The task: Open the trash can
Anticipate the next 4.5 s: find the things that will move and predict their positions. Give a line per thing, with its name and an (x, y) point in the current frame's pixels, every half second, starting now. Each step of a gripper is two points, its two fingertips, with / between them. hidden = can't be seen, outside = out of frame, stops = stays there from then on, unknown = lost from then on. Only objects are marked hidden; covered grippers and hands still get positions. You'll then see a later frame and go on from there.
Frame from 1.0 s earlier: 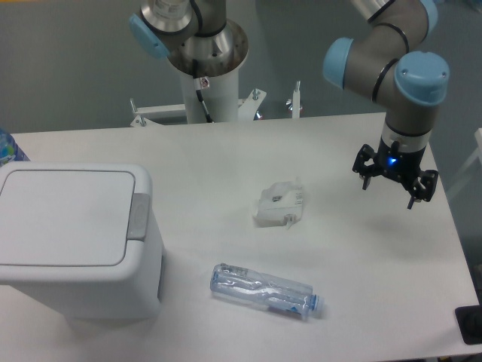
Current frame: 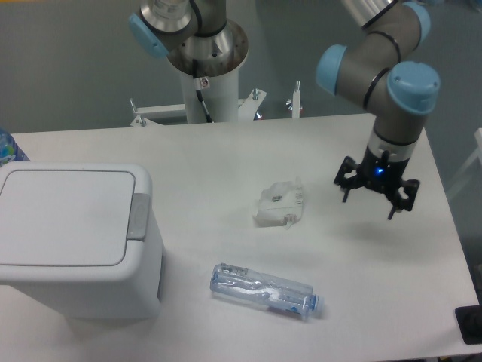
white trash can lid: (65, 217) (65, 217) (65, 217) (65, 217) (65, 217) (65, 217) (65, 217) (39, 210) (8, 202) (8, 202)
gripper: (392, 217)/(350, 201) (353, 242)/(308, 233) (314, 266)/(264, 260) (252, 249)/(195, 238) (201, 242)/(144, 229) (197, 242)/(142, 229) (198, 242)/(143, 229) (198, 244)/(143, 231) (209, 242)/(153, 229) (287, 235)/(231, 224)

